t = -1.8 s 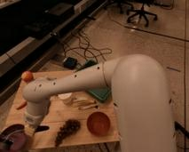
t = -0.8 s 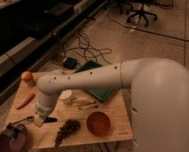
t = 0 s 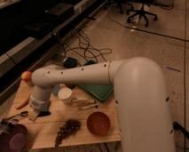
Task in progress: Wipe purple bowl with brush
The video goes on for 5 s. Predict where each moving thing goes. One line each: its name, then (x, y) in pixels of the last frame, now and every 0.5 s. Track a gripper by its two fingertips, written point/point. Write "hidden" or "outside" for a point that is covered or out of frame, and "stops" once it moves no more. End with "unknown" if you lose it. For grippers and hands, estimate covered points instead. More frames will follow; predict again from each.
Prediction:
dish brush with black handle: (24, 119) (22, 123) (22, 128) (25, 130) (28, 130) (29, 126) (27, 122) (23, 123) (20, 126) (21, 130) (25, 133)
robot's right gripper: (31, 118)/(32, 117) (28, 121)/(28, 120) (28, 126)/(29, 125) (33, 129)/(34, 128) (37, 129)/(38, 128) (36, 125)/(37, 124) (36, 121)/(36, 120) (30, 121)/(31, 120) (25, 125)/(25, 124) (24, 129)/(25, 128) (33, 133)/(33, 132)

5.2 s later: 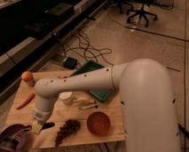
dish brush with black handle: (26, 133) (29, 129) (31, 121) (25, 120) (22, 122) (21, 126) (24, 132) (28, 130) (30, 123) (26, 118) (23, 118)
robot's right gripper: (35, 132)/(35, 131) (37, 128)/(38, 126) (38, 120)/(39, 119) (33, 119)/(33, 117) (27, 121)/(28, 120) (25, 125)/(26, 124) (31, 130)/(32, 129) (37, 129)/(38, 128) (38, 122)/(38, 121) (34, 117)/(35, 116) (29, 117)/(29, 116)

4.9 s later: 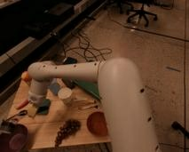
dish brush with black handle: (23, 118) (21, 121) (22, 126) (25, 130) (28, 129) (28, 126) (26, 121) (23, 120) (22, 124) (21, 128) (25, 128)
robot's right gripper: (30, 116)/(31, 115) (25, 120)/(26, 119) (27, 125)/(27, 124) (33, 128)/(33, 127) (36, 128)/(37, 127) (36, 124)/(37, 123) (33, 119)/(34, 118) (30, 119)/(31, 118) (27, 122)/(27, 121) (26, 127)/(27, 126) (32, 130)/(33, 129)

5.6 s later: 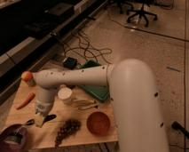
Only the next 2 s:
dish brush with black handle: (29, 127) (28, 120) (23, 121) (20, 124) (23, 129)
robot's right gripper: (37, 126)/(38, 125) (35, 119)/(36, 118) (29, 120)/(30, 119) (24, 123)/(24, 122) (27, 127)/(27, 126)

